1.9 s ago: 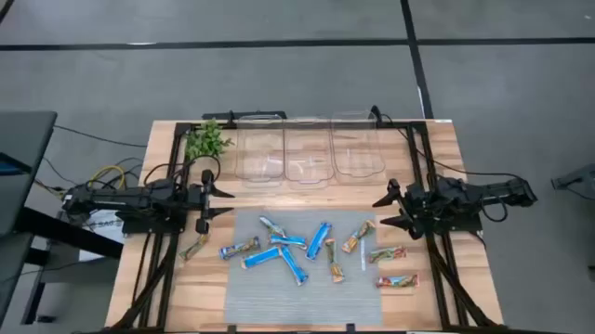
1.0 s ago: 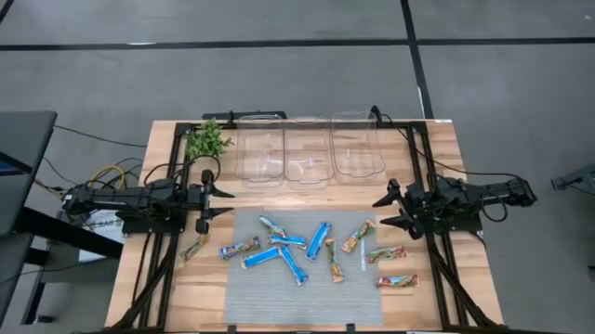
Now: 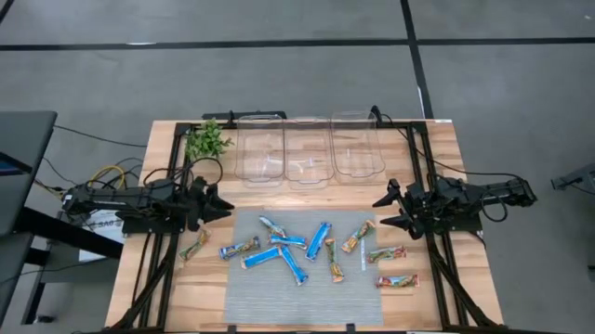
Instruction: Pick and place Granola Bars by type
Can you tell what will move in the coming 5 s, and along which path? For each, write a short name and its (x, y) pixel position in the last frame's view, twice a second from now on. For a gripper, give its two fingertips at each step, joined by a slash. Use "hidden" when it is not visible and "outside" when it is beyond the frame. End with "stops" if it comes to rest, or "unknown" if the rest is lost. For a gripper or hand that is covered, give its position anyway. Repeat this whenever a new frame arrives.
green and brown granola bar: (193, 248) (193, 248) (193, 248) (193, 248) (193, 248) (193, 248) (196, 246) (207, 237) (250, 224) (293, 207) (291, 176)
navy and brown granola bar: (240, 248) (240, 248) (240, 248) (240, 248) (240, 248) (240, 248) (240, 248) (241, 248) (245, 253) (249, 259) (249, 259)
robot's left gripper: (234, 208)/(231, 213) (234, 202)/(234, 206) (241, 200)/(246, 206) (207, 219)/(213, 227) (193, 235)/(199, 242) (194, 241)/(201, 247) (198, 240)/(202, 244) (209, 239)/(210, 240) (266, 233)/(267, 234) (301, 200)/(302, 202) (299, 176)/(300, 177)

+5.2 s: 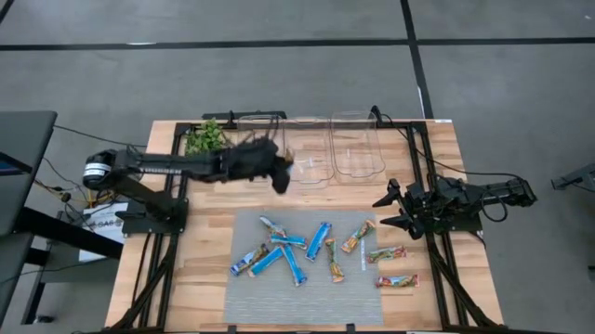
green and brown granola bar: (289, 165) (267, 139) (294, 145) (303, 155) (303, 166) stops
robot's left gripper: (291, 158)/(292, 159) (267, 134)/(269, 136) (302, 144)/(303, 146) (306, 151)/(308, 154) (305, 150)/(308, 157) (309, 152)/(311, 160) (301, 207)/(298, 217) (277, 220)/(272, 229) (274, 218)/(269, 227) (279, 220)/(274, 227) (278, 223)/(277, 224)

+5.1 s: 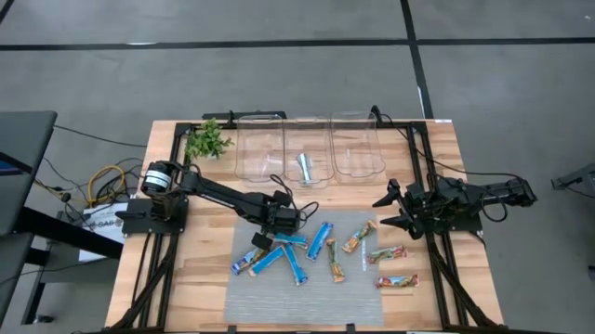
blue and silver granola bar: hidden (295, 224) (297, 224) hidden hidden hidden hidden hidden (276, 137) (260, 134) (263, 149)
robot's left gripper: (280, 222)/(279, 224) (313, 213)/(312, 216) (299, 213)/(299, 217) (299, 218)/(298, 230) (298, 218)/(297, 226) (298, 223)/(298, 224) (337, 205)/(337, 206) (341, 164)/(341, 164) (287, 136)/(287, 137) (259, 129)/(259, 130) (265, 152)/(265, 153)

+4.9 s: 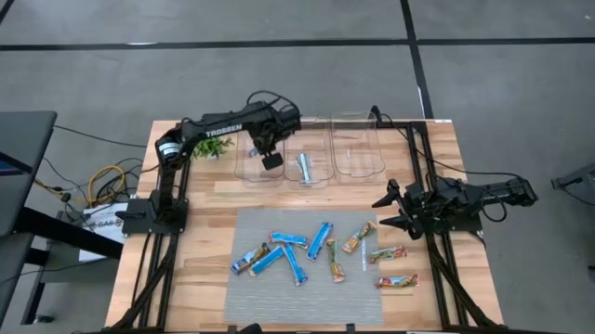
blue and silver granola bar: (263, 147) (261, 161) (264, 172) stops
robot's left gripper: (263, 149)/(263, 149) (261, 158)/(262, 161) (263, 151)/(267, 160) (273, 150)/(276, 161) (265, 218)/(262, 231) (254, 225)/(255, 237) (244, 242)/(249, 251) (245, 252)/(249, 262) (251, 254)/(254, 264) (253, 256)/(255, 261) (258, 262)/(258, 262)

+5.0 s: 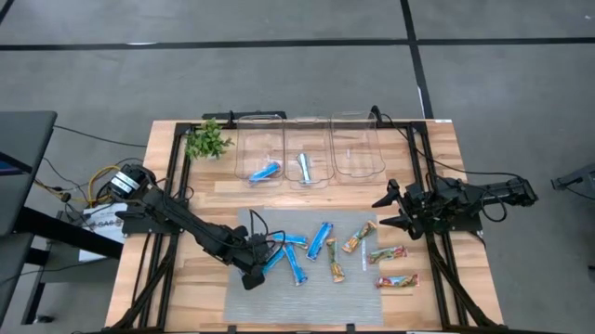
navy and brown granola bar: (255, 259) (278, 257) (299, 237) (306, 168) (324, 144) (337, 139) (347, 147) (356, 155) stops
robot's left gripper: (258, 262)/(258, 262) (283, 256)/(283, 256) (301, 235)/(301, 235) (309, 163)/(309, 164) (319, 134)/(319, 135) (355, 136)/(355, 137) (353, 148)/(353, 149) (353, 149)/(354, 154) (355, 147)/(356, 152) (337, 171)/(337, 176) (326, 186)/(325, 192)

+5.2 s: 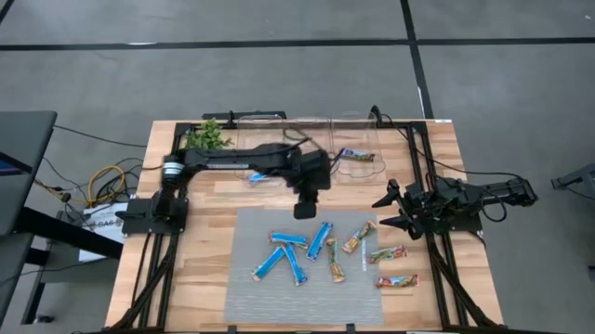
blue granola bar: (319, 240) (319, 240) (319, 240) (319, 240) (319, 240) (321, 241) (321, 241) (322, 241) (323, 242) (331, 227) (346, 198)
robot's left gripper: (318, 196)/(317, 202) (300, 226)/(301, 231) (302, 225)/(306, 230) (302, 227)/(306, 231) (311, 238)/(316, 241) (317, 242)/(323, 249) (315, 237)/(322, 245) (316, 242)/(322, 250) (317, 246)/(319, 249) (334, 241)/(336, 243) (348, 195)/(350, 197)

